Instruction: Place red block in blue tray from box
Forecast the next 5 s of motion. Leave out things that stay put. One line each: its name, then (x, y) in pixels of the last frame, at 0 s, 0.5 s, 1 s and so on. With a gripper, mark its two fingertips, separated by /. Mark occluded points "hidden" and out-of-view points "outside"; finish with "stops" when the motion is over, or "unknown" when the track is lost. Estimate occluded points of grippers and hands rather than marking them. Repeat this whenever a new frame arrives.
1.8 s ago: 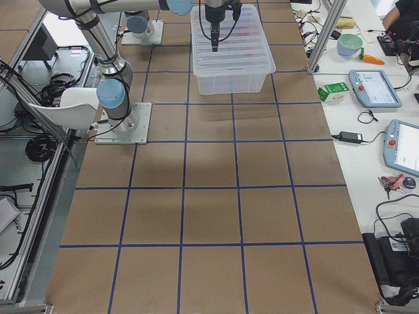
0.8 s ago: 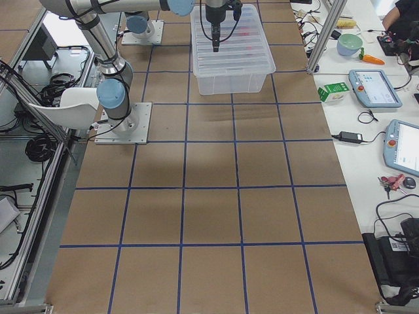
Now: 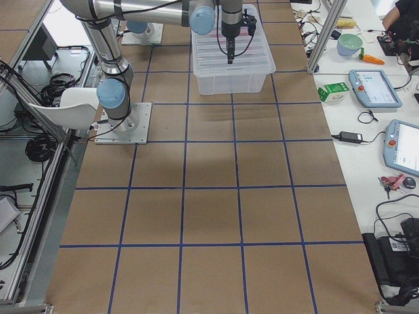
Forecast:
clear plastic box lid: (231, 40) (231, 40) (231, 40) (231, 40) (231, 41) (231, 44) (232, 46) (232, 51) (233, 55) (233, 59) (234, 63)
robot's left gripper: outside outside outside outside outside outside outside outside outside outside outside/(229, 5)
robot's right gripper: (233, 52)/(233, 66) (237, 64)/(239, 78) (235, 70)/(236, 83) (235, 73)/(236, 86) (236, 74)/(238, 88) (237, 76)/(239, 89) (238, 81)/(239, 95) (238, 87)/(240, 101) (238, 95)/(241, 109) (238, 100)/(242, 114) (238, 101)/(242, 115)

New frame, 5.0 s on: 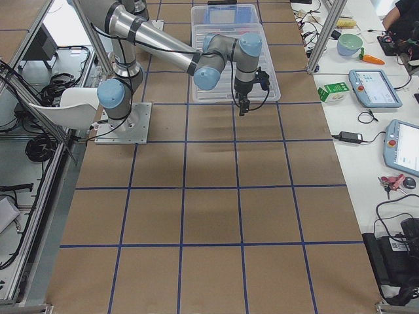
robot's left gripper: outside/(229, 4) (224, 14)/(228, 20) (221, 21)/(226, 27) (221, 26)/(225, 32) (220, 32)/(224, 38) (219, 35)/(224, 41) (219, 37)/(223, 42) (221, 38)/(223, 41) (228, 29)/(230, 31) (232, 6)/(234, 8) outside
robot's right gripper: (238, 101)/(242, 115) (238, 97)/(242, 112) (232, 86)/(235, 101) (220, 68)/(220, 83) (215, 59)/(215, 74) (217, 48)/(216, 63) (216, 42)/(213, 56) (214, 44)/(211, 57) (213, 43)/(210, 56) (211, 42)/(208, 55) (214, 41)/(213, 54)

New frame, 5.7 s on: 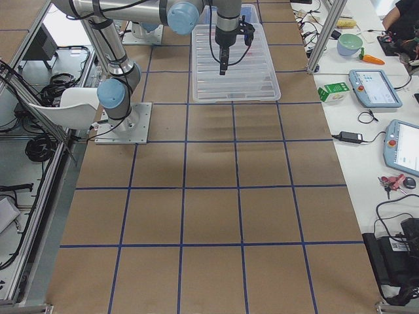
clear plastic box lid: (234, 63) (234, 63) (234, 63) (234, 63) (234, 62) (233, 58) (233, 54) (233, 50) (232, 46) (231, 42) (231, 40)
robot's left gripper: (226, 7)/(227, 9) (226, 12)/(226, 14) outside outside outside outside outside stops
robot's right gripper: (223, 60)/(222, 75) (229, 77)/(231, 93) (235, 95)/(237, 112) (235, 105)/(236, 122) (231, 106)/(233, 123) (231, 103)/(233, 119) (231, 99)/(233, 115) (232, 90)/(233, 105) (231, 83)/(231, 97) (231, 80)/(231, 94) (232, 78)/(232, 93)

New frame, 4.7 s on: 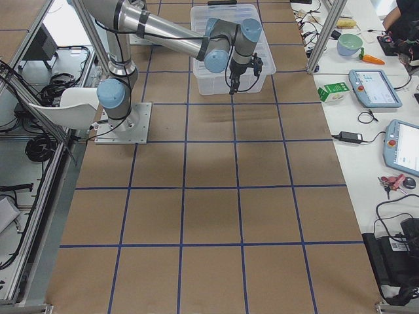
robot's right gripper: (232, 79)/(231, 93) (234, 76)/(234, 90) (230, 59)/(229, 74) (221, 46)/(221, 60) (218, 42)/(219, 55) stops

